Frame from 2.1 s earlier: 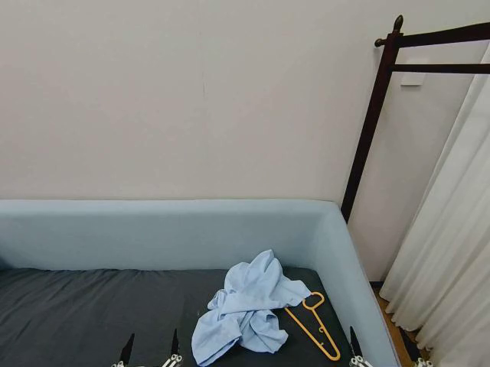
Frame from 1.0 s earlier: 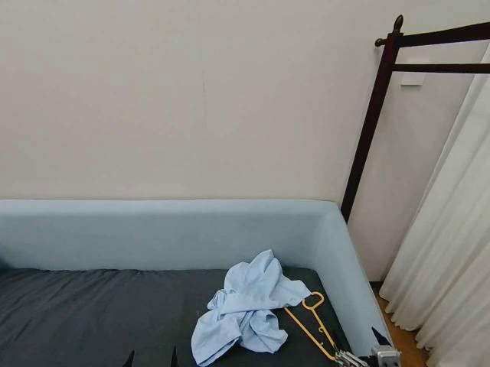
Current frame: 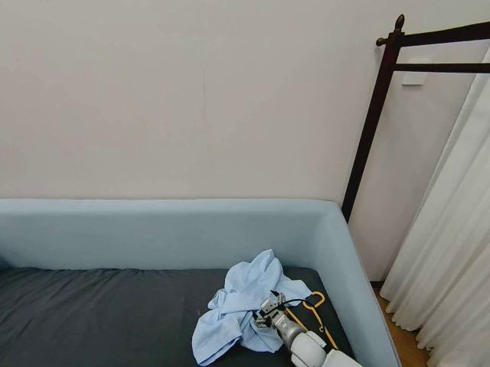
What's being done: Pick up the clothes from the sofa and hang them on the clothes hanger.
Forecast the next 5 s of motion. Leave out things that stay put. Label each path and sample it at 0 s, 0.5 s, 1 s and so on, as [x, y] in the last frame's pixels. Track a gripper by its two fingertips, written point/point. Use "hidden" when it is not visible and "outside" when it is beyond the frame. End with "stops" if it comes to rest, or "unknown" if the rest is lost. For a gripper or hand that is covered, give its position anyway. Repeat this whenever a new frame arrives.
light blue shirt: [247, 310] [247, 310] [247, 310] [247, 309] [248, 308] [263, 275] [284, 221] [290, 225] [260, 233] [268, 265] [266, 308]
robot's left gripper: outside outside outside/[156, 365] outside outside outside/[155, 359] [115, 364]/[156, 353] [111, 363]/[153, 353] [112, 365]/[153, 354] [112, 365]/[153, 355] outside/[145, 362]
robot's right gripper: [271, 292]/[254, 309] [271, 292]/[256, 310] [266, 295]/[258, 305] [258, 299]/[258, 300] [258, 295]/[258, 295] [259, 203]/[259, 203] [291, 123]/[291, 123] [281, 158]/[281, 158] [302, 123]/[302, 123] [287, 204]/[286, 204] [236, 290]/[236, 290]

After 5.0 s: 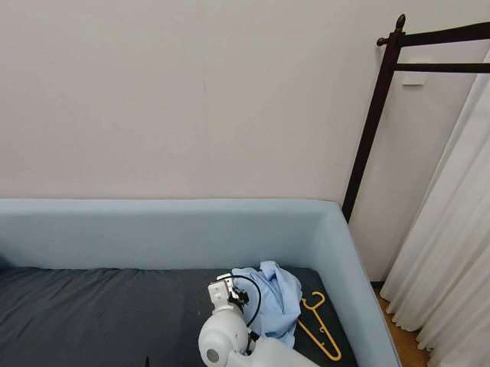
light blue shirt: [267, 307] [258, 319] [256, 320] [256, 320] [256, 320] [256, 320] [256, 320] [256, 320] [258, 316] [266, 306] [276, 298]
robot's left gripper: outside/[145, 362] outside/[153, 365] outside/[155, 364] outside outside outside outside outside outside [125, 364]/[165, 356] [125, 358]/[165, 351]
robot's right gripper: [236, 289]/[236, 289] [240, 329]/[233, 334] [255, 306]/[231, 317] [264, 281]/[241, 288] [279, 301]/[257, 307] [285, 300]/[264, 305] [283, 304]/[264, 309] [274, 305]/[265, 308] [272, 300]/[272, 300] [265, 253]/[265, 253] [310, 200]/[310, 200]

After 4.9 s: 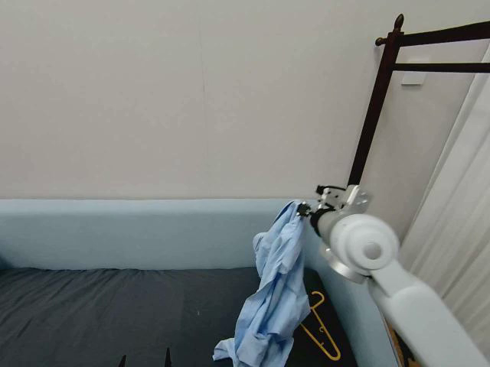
light blue shirt: [273, 297] [297, 303] [291, 326] [287, 331] [285, 330] [285, 330] [285, 330] [284, 330] [283, 330] [270, 331] [256, 332]
robot's left gripper: [126, 360]/[166, 352] [130, 349]/[169, 345] [129, 354]/[168, 350] outside [170, 352]/[198, 363] [189, 350]/[214, 363] [199, 337]/[219, 351] [203, 336]/[216, 345] [210, 336]/[212, 337] [200, 333]/[201, 333] [162, 325]/[163, 325]
robot's right gripper: [303, 206]/[303, 206] [336, 197]/[336, 197] [246, 262]/[246, 262] [243, 291]/[243, 291] [234, 291]/[226, 288] [240, 284]/[217, 276] [245, 285]/[219, 276] [249, 285]/[222, 276] [252, 287]/[226, 279] [268, 281]/[241, 276] [283, 269]/[262, 282]

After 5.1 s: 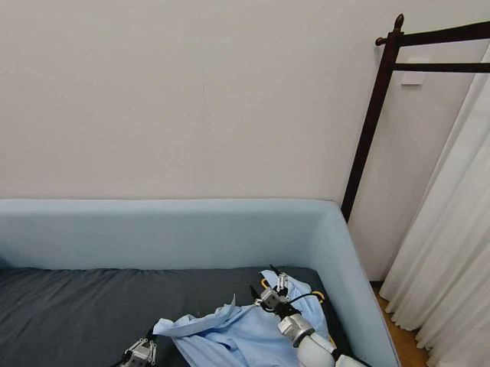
light blue shirt: [253, 333] [255, 333] [255, 333] [255, 333] [255, 333] [255, 332] [255, 332] [255, 331] [249, 321] [233, 281] [244, 230]
robot's left gripper: [157, 325]/[157, 325] [162, 335]/[162, 335] [162, 339]/[162, 339] [159, 339]/[159, 339] [158, 337]/[158, 337] [160, 342]/[160, 342] [163, 343]/[163, 343] [163, 344]/[163, 344] [159, 323]/[159, 323] [165, 224]/[165, 224] [193, 149]/[193, 149]
robot's right gripper: [273, 267]/[254, 284] [251, 289]/[243, 313] [246, 279]/[240, 301] [246, 292]/[243, 314] [240, 297]/[234, 321] [240, 287]/[228, 308] [239, 286]/[228, 301] [230, 297]/[228, 302] [234, 282]/[234, 283] [254, 217]/[254, 217] [284, 149]/[284, 149]

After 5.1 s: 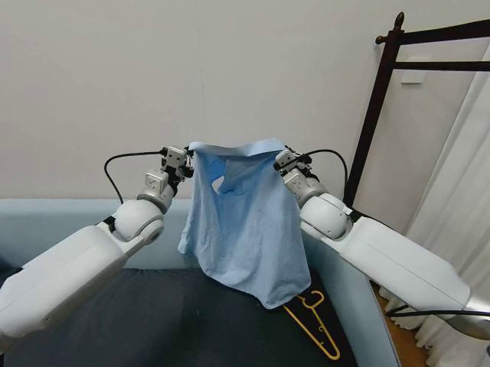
light blue shirt: [247, 219] [250, 209] [243, 272] [224, 313] [224, 321] [229, 322] [233, 324] stops
robot's left gripper: [192, 147]/[192, 147] [169, 152]/[169, 152] [162, 199]/[162, 199] [170, 251]/[170, 251] [181, 258]/[181, 258] [187, 263]/[187, 263] [186, 263]/[187, 263] [188, 266]/[188, 266] stops
robot's right gripper: [285, 148]/[285, 148] [301, 138]/[301, 138] [279, 187]/[278, 187] [259, 261]/[259, 261] [266, 265]/[266, 265] [262, 273]/[258, 276] [286, 273]/[271, 283] [335, 302]/[313, 308] [331, 310]/[312, 314] [324, 315]/[316, 316] [317, 321]/[317, 322]

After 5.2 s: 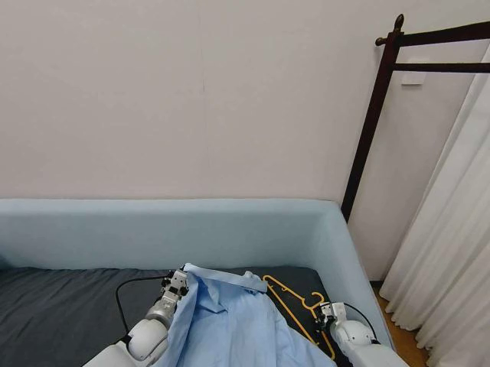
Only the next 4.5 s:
light blue shirt: [234, 324] [232, 323] [229, 321] [226, 318] [226, 317] [226, 317] [227, 318] [231, 318] [231, 313] [229, 307]
orange plastic hanger: [302, 315] [305, 282] [306, 262] [298, 280] [272, 310] [253, 306] [246, 300] [249, 287] [248, 275] [245, 262]
robot's left gripper: [185, 268]/[185, 268] [181, 265]/[181, 265] [175, 259]/[176, 259] [175, 254]/[175, 254] [182, 255]/[182, 255] [179, 254]/[179, 254] [183, 259]/[184, 259] [191, 259]/[191, 259] [210, 252]/[211, 252] [224, 258]/[224, 258]
robot's right gripper: [318, 321]/[317, 321] [324, 291]/[323, 291] [329, 264]/[328, 264] [334, 289]/[333, 290] [298, 317]/[297, 317] [278, 308]/[277, 308] [270, 304]/[270, 305] [277, 294]/[276, 294] [262, 277]/[262, 277] [268, 261]/[267, 262]

